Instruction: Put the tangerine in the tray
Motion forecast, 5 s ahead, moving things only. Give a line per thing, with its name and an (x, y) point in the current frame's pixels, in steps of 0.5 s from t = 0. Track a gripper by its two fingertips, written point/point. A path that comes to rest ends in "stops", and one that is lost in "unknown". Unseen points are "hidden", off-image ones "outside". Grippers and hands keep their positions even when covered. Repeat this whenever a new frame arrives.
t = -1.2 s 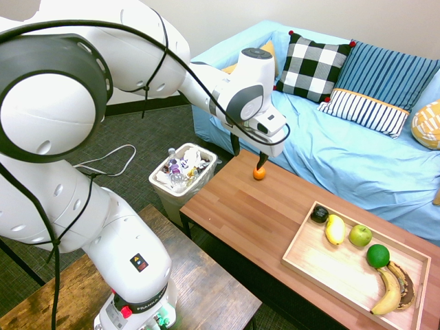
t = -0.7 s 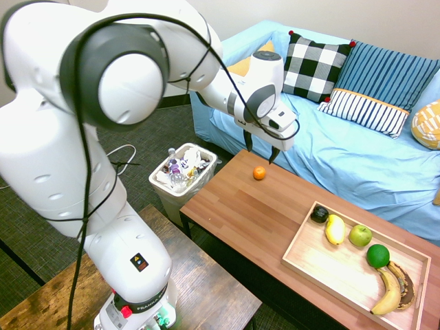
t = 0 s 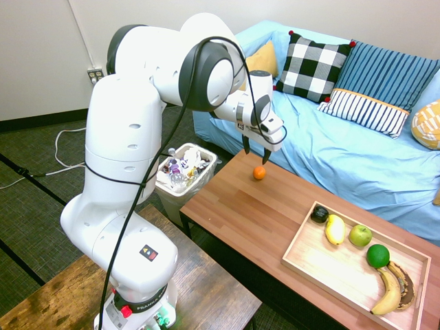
orange tangerine: (259, 173) (259, 173) (259, 173) (259, 173) (260, 171) (277, 169) (312, 184) (336, 227) (337, 256) (332, 264) (331, 263)
gripper: (264, 163)/(250, 153) (265, 174)/(252, 164) (265, 176)/(253, 166) (265, 179)/(253, 169) (263, 178)/(254, 170) (274, 165)/(268, 160) (318, 189)/(311, 182) (344, 237)/(337, 228) (338, 266)/(332, 256) (332, 269)/(327, 259) (333, 269)/(327, 257)

